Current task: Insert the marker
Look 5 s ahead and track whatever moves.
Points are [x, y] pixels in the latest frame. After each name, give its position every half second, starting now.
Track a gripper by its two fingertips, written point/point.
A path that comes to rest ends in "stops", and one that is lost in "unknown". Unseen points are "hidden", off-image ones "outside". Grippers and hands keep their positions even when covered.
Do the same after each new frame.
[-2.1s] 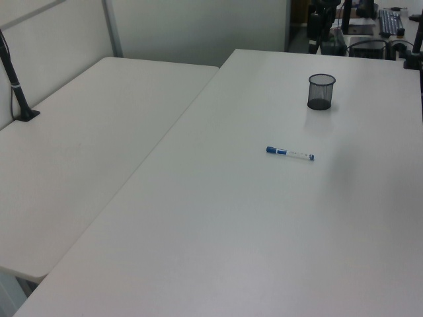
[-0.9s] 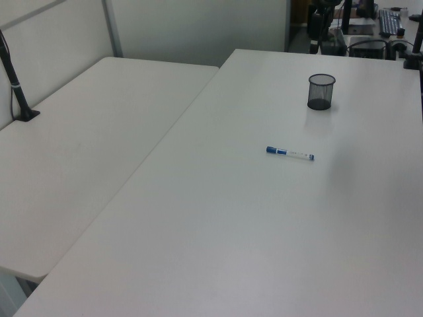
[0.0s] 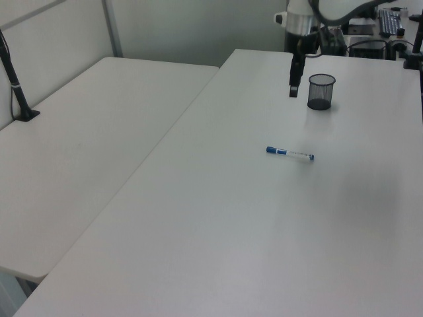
blue and white marker: [290, 153] [290, 153] [290, 153] [290, 154] [289, 155] [287, 106] [302, 63] [316, 50] [317, 55] [319, 60] [317, 64]
gripper: [297, 83]/[293, 96] [285, 118]/[277, 133] [280, 132]/[271, 147] [278, 142]/[271, 153] [274, 149]/[272, 153] [272, 98]/[269, 101] [289, 50]/[286, 52] [304, 39]/[302, 41] [304, 45]/[303, 46] [309, 49]/[308, 51] [306, 54]/[305, 56]

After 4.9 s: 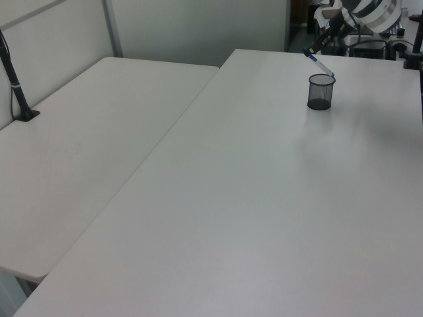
blue and white marker: [319, 63] [313, 69] [311, 73] [313, 79] [317, 86] stops
gripper: [307, 53]/[306, 55] [302, 61]/[301, 63] [301, 64]/[300, 66] [303, 65]/[301, 69] [307, 55]/[302, 62] [305, 36]/[298, 41] [303, 29]/[296, 32] [305, 23]/[302, 25] [313, 18]/[311, 17] [322, 16]/[316, 11] [330, 15]/[320, 12]

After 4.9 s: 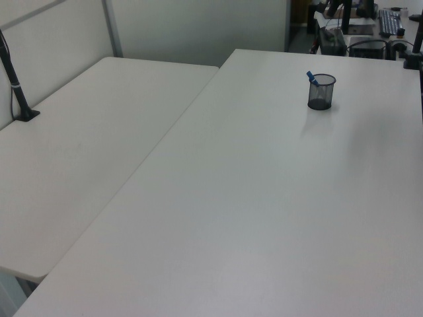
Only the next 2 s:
gripper: [329, 16]/[320, 13] [335, 18]/[321, 18] [332, 22]/[317, 28] [323, 31]/[310, 43] [323, 31]/[312, 43]

